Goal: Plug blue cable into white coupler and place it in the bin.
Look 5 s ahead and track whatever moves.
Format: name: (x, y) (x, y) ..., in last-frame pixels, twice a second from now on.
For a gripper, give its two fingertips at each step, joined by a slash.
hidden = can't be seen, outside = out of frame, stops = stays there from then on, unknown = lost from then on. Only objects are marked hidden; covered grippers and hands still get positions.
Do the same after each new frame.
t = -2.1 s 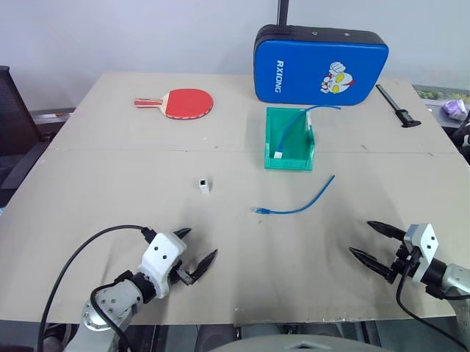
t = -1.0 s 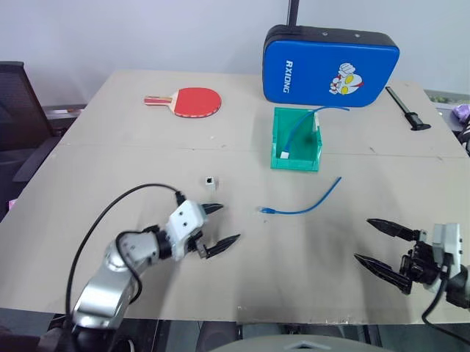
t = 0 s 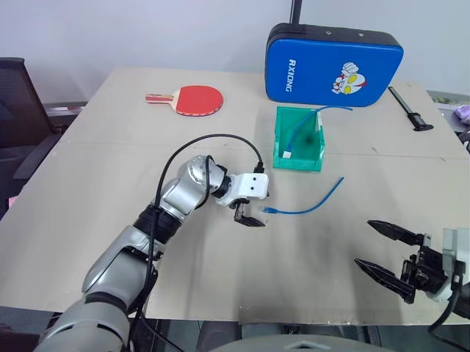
blue network cable: (305, 204) (306, 202) (316, 191) (347, 174) (348, 176) (353, 174) (352, 169) (360, 155) (362, 147) (364, 139) (350, 127)
white coupler: hidden hidden hidden hidden hidden hidden (212, 183) (217, 181) (222, 179) (227, 177) (263, 178)
left gripper: (269, 195)/(265, 225) (272, 208)/(273, 211) (291, 198)/(292, 202) (314, 191)/(314, 197) (319, 192)/(319, 198) (319, 193)/(321, 203) (278, 192)/(292, 219) (183, 190)/(217, 199) (201, 184)/(225, 190) (219, 177)/(232, 181) (260, 175)/(268, 180)
right gripper: (354, 259)/(367, 221) (350, 252)/(364, 215) (342, 243)/(358, 213) (309, 195)/(321, 178) (312, 188)/(317, 180) (316, 182)/(319, 179) (313, 178)/(316, 174) (318, 166)/(321, 162) (315, 162)/(318, 159) (312, 159)/(315, 155) (297, 155)/(301, 152)

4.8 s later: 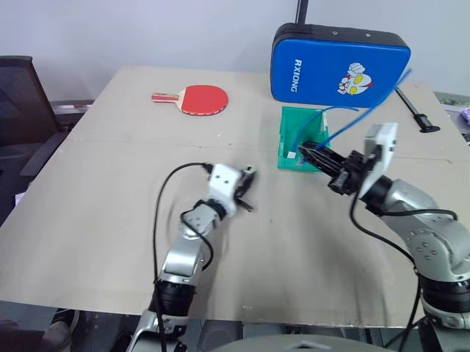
blue network cable: (354, 120) (344, 138) (341, 142) (343, 137) (337, 141) (335, 145) (339, 154) (329, 148) (323, 142) stops
white coupler: (249, 172) (283, 188) (295, 190) (293, 187) (292, 189) (291, 189) stops
left gripper: (246, 169)/(255, 173) (281, 184)/(289, 190) (293, 185)/(301, 191) (291, 182)/(299, 188) (290, 183)/(298, 190) (289, 184)/(296, 191) (287, 183)/(294, 190) (286, 183)/(293, 190) (285, 183)/(292, 190) (283, 183)/(293, 193) (280, 180)/(298, 201)
right gripper: (298, 147)/(302, 144) (296, 167)/(300, 164) (294, 171)/(299, 168) (293, 168)/(298, 164) (289, 171)/(294, 167) (287, 174)/(292, 170) (288, 177)/(293, 174) (286, 175)/(291, 172) stops

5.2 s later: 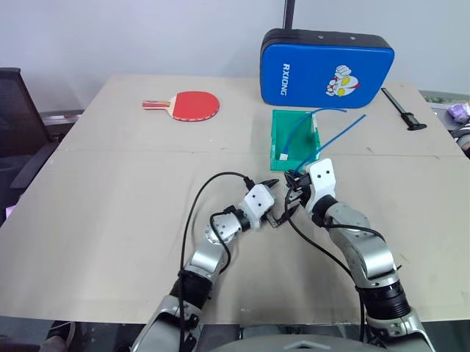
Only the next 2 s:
blue network cable: (324, 146) (327, 115) (323, 94) (316, 103) (308, 112)
white coupler: (289, 188) (294, 156) (294, 133) (292, 135) (291, 137)
left gripper: (279, 180)/(300, 204) (251, 146)/(275, 170) (227, 137)/(255, 159) (208, 173)/(236, 193) (189, 208)/(217, 226)
right gripper: (284, 174)/(289, 171) (291, 139)/(296, 136) (301, 130)/(308, 124) (319, 172)/(331, 160) (337, 214)/(353, 195)

